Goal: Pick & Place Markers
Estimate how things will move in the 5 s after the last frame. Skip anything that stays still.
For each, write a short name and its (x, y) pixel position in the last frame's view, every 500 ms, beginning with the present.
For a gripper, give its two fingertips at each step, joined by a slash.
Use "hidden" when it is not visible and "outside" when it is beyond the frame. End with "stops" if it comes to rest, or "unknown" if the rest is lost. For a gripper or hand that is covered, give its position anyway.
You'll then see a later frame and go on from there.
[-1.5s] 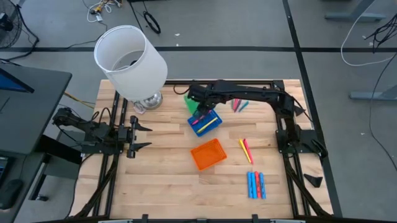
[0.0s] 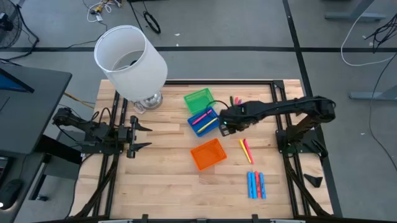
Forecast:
thin pink marker: (249, 151) (249, 151) (249, 151) (249, 151) (249, 151) (249, 151) (250, 151) (250, 150) (250, 149) (247, 147) (244, 144)
right gripper: (230, 131)/(236, 128) (237, 138)/(243, 136) (245, 146)/(250, 144) (247, 150)/(252, 148) (246, 152)/(251, 150) (245, 153)/(252, 151) (248, 152)/(252, 151) (249, 151)/(251, 149) (249, 150)/(250, 148) (247, 148)/(248, 145) (244, 146)/(243, 143)

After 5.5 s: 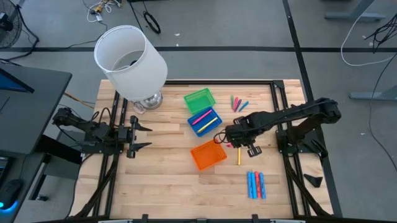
thin pink marker: (240, 142) (225, 131) (210, 118) (206, 114) (205, 117) (204, 119) stops
right gripper: (241, 143)/(239, 140) (226, 132)/(225, 129) (211, 120)/(208, 117) (207, 115)/(205, 113) (206, 118)/(204, 115) (205, 120)/(203, 117) (205, 122)/(202, 117) (205, 122)/(202, 117) (204, 120)/(204, 115) (204, 122)/(207, 118) (205, 125)/(210, 123)

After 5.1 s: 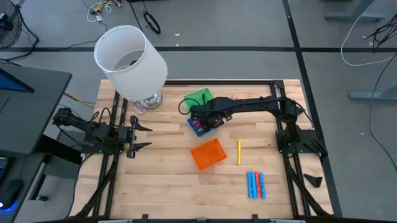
right gripper: (205, 126)/(211, 124) (208, 133)/(214, 132) (227, 146)/(234, 145) (234, 150)/(241, 149) (237, 152)/(244, 151) (237, 152)/(243, 152) (239, 152)/(242, 151) (241, 151)/(245, 150) (243, 150)/(245, 148) (244, 146)/(245, 142) (239, 136)/(239, 133)

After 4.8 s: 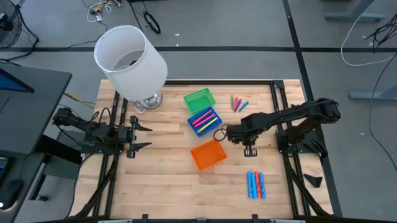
right gripper: (244, 140)/(244, 137) (232, 130)/(231, 127) (219, 123)/(217, 120) (207, 120)/(204, 117) (203, 119)/(201, 116) (202, 118)/(200, 115) (202, 118)/(200, 115) (201, 118)/(200, 115) (200, 119)/(201, 115) stops

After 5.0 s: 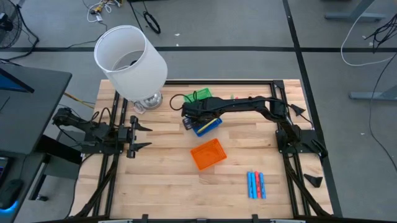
right gripper: (199, 119)/(203, 115) (201, 125)/(207, 122) (211, 142)/(217, 139) (224, 162)/(231, 160) (244, 183)/(253, 183) (253, 189)/(262, 189) (253, 189)/(262, 189) (250, 187)/(258, 186) (248, 185)/(255, 185) stops

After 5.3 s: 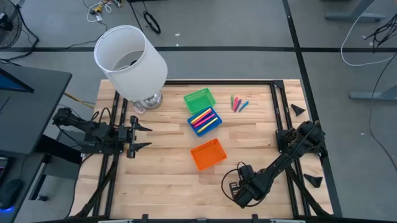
right gripper: (247, 185)/(252, 184) (247, 181)/(252, 180) (247, 177)/(251, 174) (249, 176)/(251, 172) (248, 173)/(248, 169) (240, 162)/(239, 158) (229, 146)/(227, 142) (218, 131)/(217, 127) (208, 115)/(206, 111) (202, 106)/(200, 102) (202, 104)/(200, 101)

